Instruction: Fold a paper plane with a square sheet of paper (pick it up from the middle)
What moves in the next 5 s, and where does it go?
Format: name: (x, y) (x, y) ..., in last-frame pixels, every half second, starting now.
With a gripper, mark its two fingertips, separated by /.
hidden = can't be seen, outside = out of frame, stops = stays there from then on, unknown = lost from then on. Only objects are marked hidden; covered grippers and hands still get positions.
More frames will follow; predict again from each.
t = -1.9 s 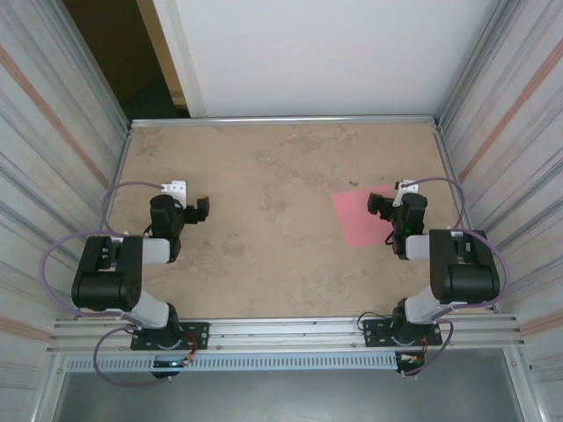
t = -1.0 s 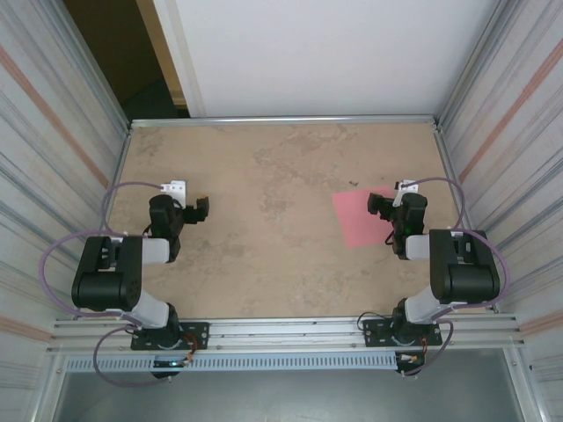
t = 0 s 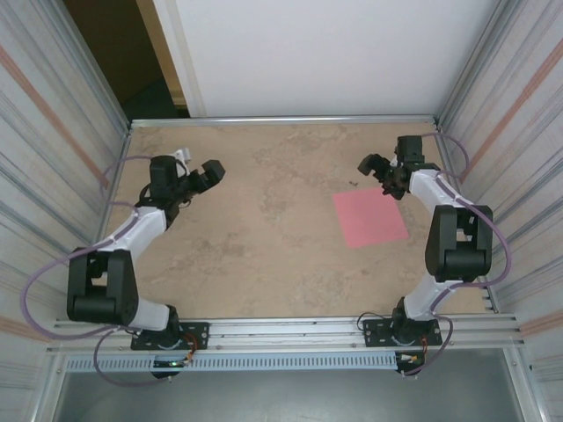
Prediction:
pink paper sheet: (369, 215) (369, 215) (350, 219) (331, 222) (316, 224) (310, 228) (304, 232) (303, 232) (303, 231) (298, 227) (293, 224)
robot's left gripper: (201, 179)/(222, 168) (231, 189)/(250, 177) (240, 192)/(257, 180) (247, 198)/(261, 186) (270, 215)/(285, 204) (274, 221)/(290, 210) (278, 226)/(290, 218) (276, 233)/(289, 226) (276, 233)/(290, 225) (277, 231)/(292, 222) (276, 231)/(292, 221)
robot's right gripper: (363, 169)/(385, 186) (375, 190)/(394, 211) (361, 205)/(382, 225) (309, 212)/(327, 232) (323, 199)/(341, 212) (318, 214)/(335, 228) (325, 211)/(340, 223) (320, 224)/(333, 231) (320, 225)/(332, 232) (315, 224)/(326, 230) (305, 223)/(315, 227)

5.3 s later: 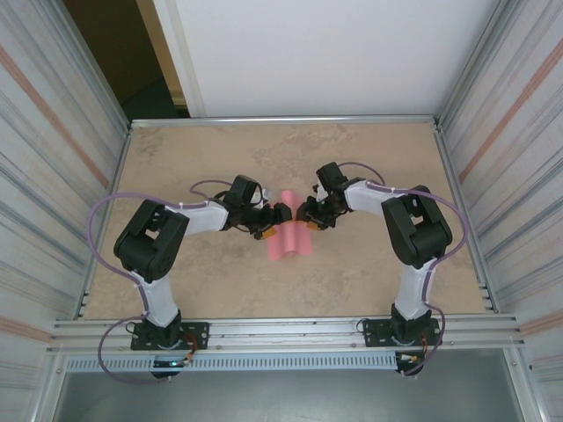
pink paper sheet: (289, 223) (283, 222) (278, 208) (283, 182) (285, 182) (286, 184) (287, 186) (300, 189) (309, 198) (312, 208) (318, 210)
robot's left gripper: (276, 231)/(292, 221) (273, 232)/(285, 226) (272, 210)/(277, 207) (280, 185)/(283, 181) (282, 185)/(284, 182) (281, 189)/(284, 185) (280, 189)/(283, 185) (252, 203)/(264, 192) (247, 205)/(261, 194) (262, 215)/(278, 205) (285, 211)/(300, 203)
robot's right gripper: (297, 221)/(306, 225) (294, 222)/(303, 225) (315, 195)/(327, 204) (300, 176)/(310, 187) (292, 176)/(299, 185) (299, 175)/(302, 180) (301, 181)/(301, 181) (315, 184)/(315, 184) (303, 181)/(303, 181) (305, 188)/(305, 188) (309, 196)/(309, 196)

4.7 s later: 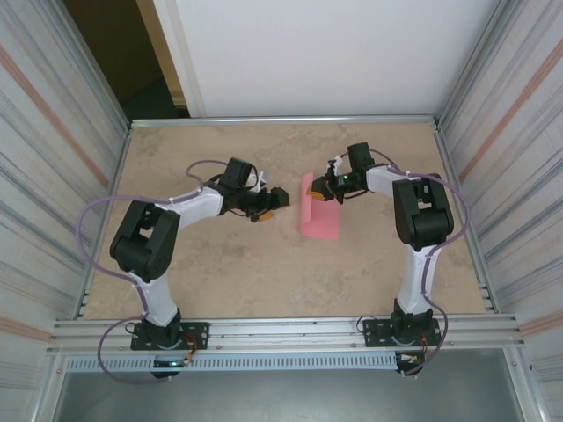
pink paper sheet: (317, 208) (320, 211) (292, 210) (291, 209) (293, 211) stops
robot's left gripper: (274, 214)/(290, 205) (281, 209)/(296, 201) (249, 208)/(264, 197) (265, 213)/(280, 203) (275, 215)/(290, 207) (280, 210)/(293, 204) (281, 215)/(291, 211) (281, 216)/(291, 214) stops
robot's right gripper: (307, 192)/(307, 193) (306, 196)/(306, 196) (277, 196)/(277, 196) (290, 191)/(290, 192) (300, 201)/(300, 201) (303, 205)/(303, 205) (303, 205)/(305, 207) (320, 198)/(326, 205) (329, 207)/(335, 214) stops

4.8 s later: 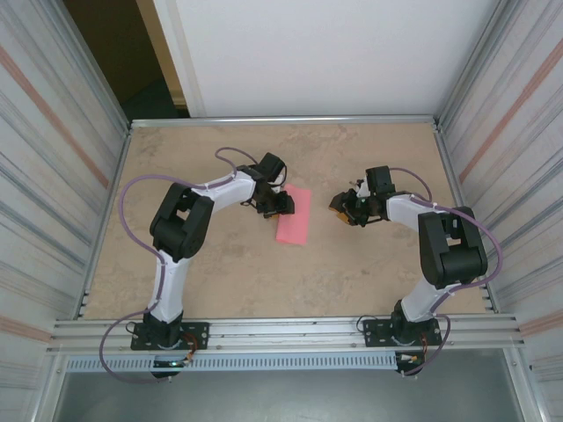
robot's left gripper: (280, 220)/(290, 218) (280, 220)/(290, 219) (280, 220)/(291, 219) (280, 220)/(291, 219) (280, 220)/(291, 219) (280, 221)/(291, 219) (280, 217)/(292, 215) (290, 200)/(296, 199) (299, 219)/(300, 219) (295, 225)/(296, 225) (271, 225)/(272, 225)
robot's right gripper: (330, 207)/(337, 214) (330, 207)/(337, 214) (329, 209)/(336, 216) (318, 209)/(324, 215) (300, 216)/(302, 217) (301, 221)/(302, 221) stops

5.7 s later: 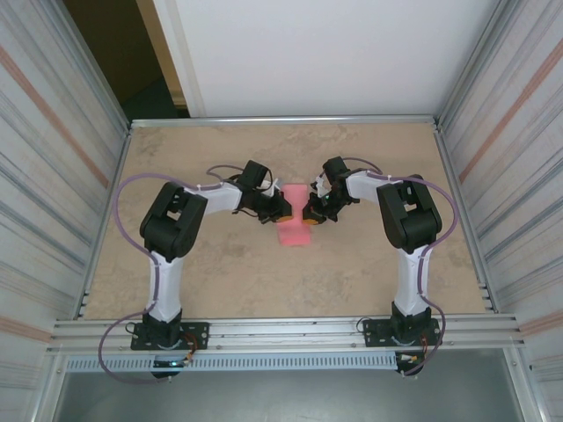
robot's left gripper: (292, 217)/(293, 216) (269, 213)/(270, 212) (295, 221)/(296, 220) (271, 221)/(272, 220) (293, 211)/(294, 210) (268, 203)/(269, 202) (285, 203)/(287, 203) (270, 196)/(271, 196) (290, 196)/(292, 196) (279, 193)/(280, 192) (271, 189)/(272, 188)

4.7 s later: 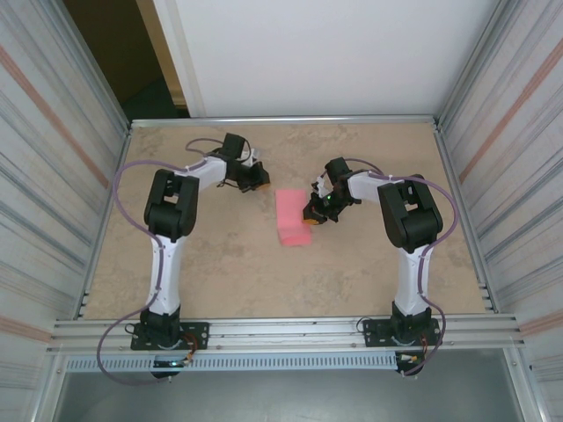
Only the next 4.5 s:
robot's left gripper: (269, 184)/(270, 183) (286, 205)/(287, 204) (289, 225)/(290, 224) (275, 239)/(276, 238) (289, 230)/(290, 230) (283, 229)/(284, 229) (289, 226)/(290, 225) (288, 241)/(289, 241) (278, 243)/(281, 242) (290, 217)/(295, 215)
robot's right gripper: (305, 222)/(305, 223) (304, 222)/(305, 223) (304, 222)/(305, 223) (304, 222)/(305, 223) (305, 222)/(305, 223) (305, 223)/(305, 223) (305, 223)/(305, 223) (305, 223)/(305, 223) (303, 220)/(306, 221) (312, 215)/(324, 221)

